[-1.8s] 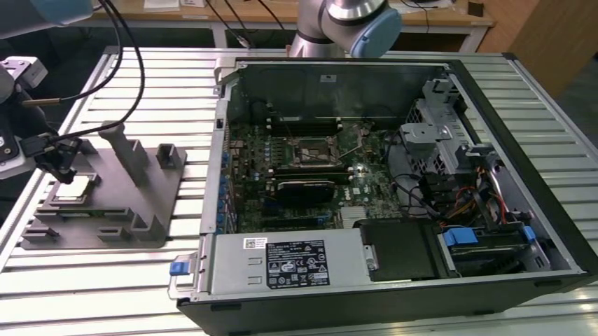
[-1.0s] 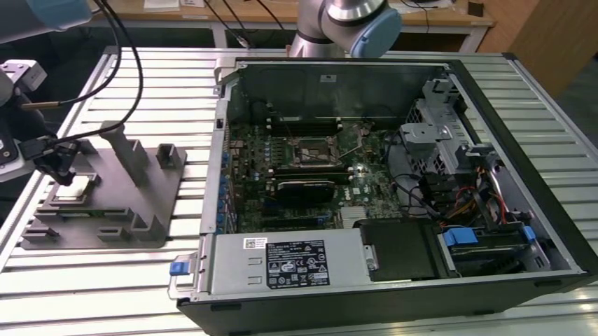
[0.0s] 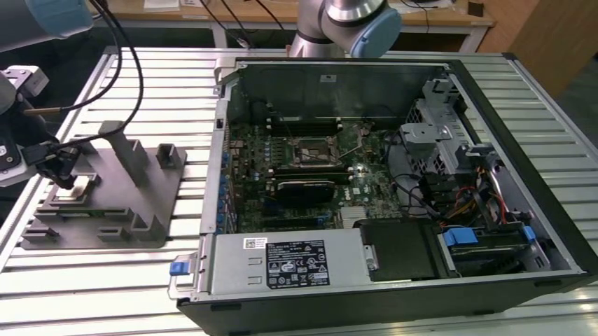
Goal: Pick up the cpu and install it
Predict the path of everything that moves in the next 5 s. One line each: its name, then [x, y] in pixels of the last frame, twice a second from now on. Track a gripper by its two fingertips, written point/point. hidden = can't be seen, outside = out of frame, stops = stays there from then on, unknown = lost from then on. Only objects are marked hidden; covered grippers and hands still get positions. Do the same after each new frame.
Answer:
gripper: [70, 183]/[70, 183] [70, 185]/[70, 185] [71, 186]/[70, 186] [71, 186]/[71, 186] [74, 186]/[68, 186] [79, 186]/[62, 186] [83, 185]/[57, 185] stops

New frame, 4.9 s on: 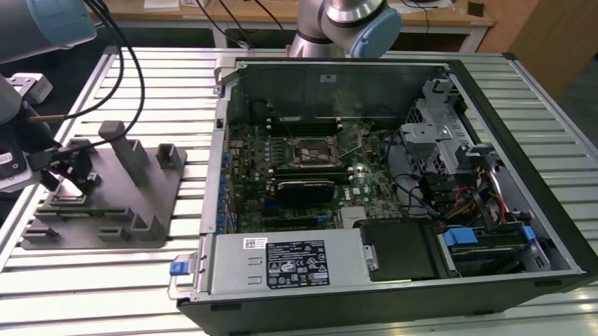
silver square CPU: [72, 188] [72, 188] [72, 188] [72, 188] [72, 188] [71, 187] [69, 185] [66, 184] [64, 183] [61, 179] [56, 175]
gripper: [86, 187]/[58, 186] [87, 188]/[59, 187] [88, 188]/[60, 187] [88, 188]/[60, 188] [89, 189]/[61, 188] [88, 189]/[62, 188] [88, 189]/[62, 188] [86, 186]/[60, 186] [83, 183]/[57, 182] [80, 180]/[54, 180] [77, 176]/[50, 176]

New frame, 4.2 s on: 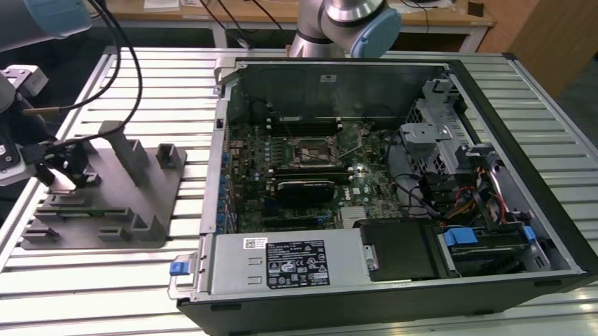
silver square CPU: [64, 182] [59, 178] [55, 173] [50, 169] [46, 164] [40, 159] [34, 153] [27, 147] [21, 141] [16, 134] [12, 128]
gripper: [82, 182]/[55, 181] [79, 179]/[52, 178] [75, 175]/[48, 174] [71, 170]/[43, 169] [66, 164]/[38, 163] [61, 159]/[32, 158] [57, 153]/[27, 152] [52, 148]/[22, 147] [47, 141]/[16, 141] [41, 135]/[9, 134] [36, 129]/[4, 128]

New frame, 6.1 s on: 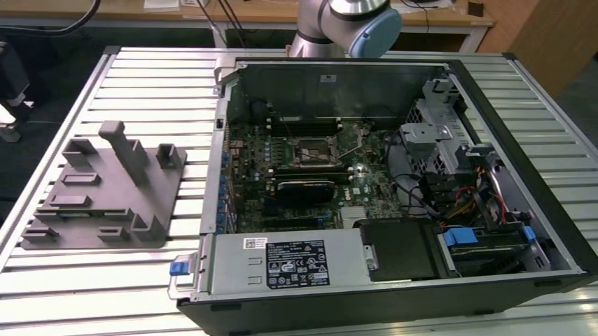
silver square CPU: [2, 115] [1, 111] [0, 107] [2, 105] [4, 105] [7, 105] [14, 104] [26, 104] [39, 103] [52, 103] [64, 103]
gripper: [25, 115]/outside [20, 110]/outside [16, 106]/outside [17, 105]/outside [23, 106]/outside [32, 105]/outside [41, 105]/[6, 104] [51, 105]/[17, 104] [63, 105]/[29, 104] [75, 105]/[41, 104] [88, 105]/[54, 104]

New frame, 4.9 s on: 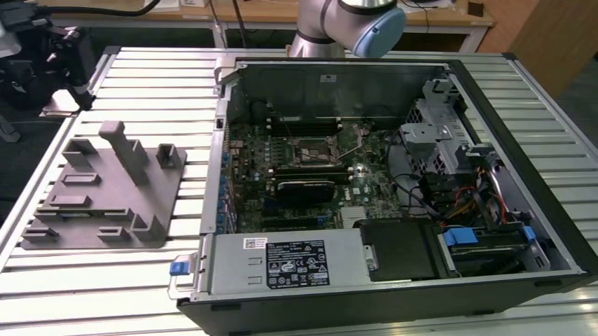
silver square CPU: [62, 103] [74, 102] [87, 102] [100, 101] [111, 101] [121, 101] [133, 100] [144, 100] [154, 99] [165, 99] [176, 99]
gripper: [85, 105]/[51, 104] [98, 104]/[64, 103] [110, 104]/[76, 103] [122, 104]/[88, 103] [133, 103]/[99, 102] [144, 103]/[110, 102] [155, 102]/[121, 101] [166, 102]/[132, 101] [176, 102]/[143, 101] [186, 101]/[153, 101] [196, 101]/[163, 100]

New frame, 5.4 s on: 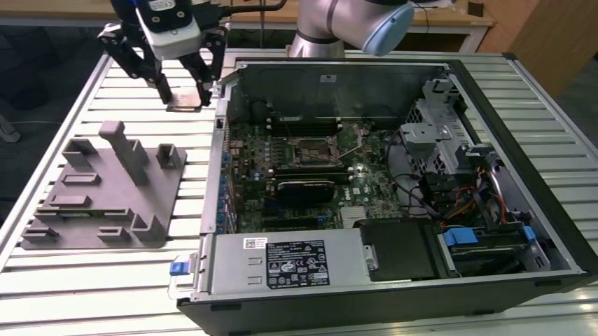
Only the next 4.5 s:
silver square CPU: [185, 99] [195, 98] [205, 98] [215, 98] [225, 99] [240, 99] [253, 99] [264, 99] [275, 100] [286, 100]
gripper: [204, 101]/[171, 100] [213, 101]/[180, 100] [223, 101]/[190, 100] [234, 102]/[201, 101] [246, 102]/[213, 101] [259, 102]/[228, 101] [273, 101]/[241, 101] [283, 101]/[252, 100] [292, 102]/[261, 101] [302, 102]/[271, 101]

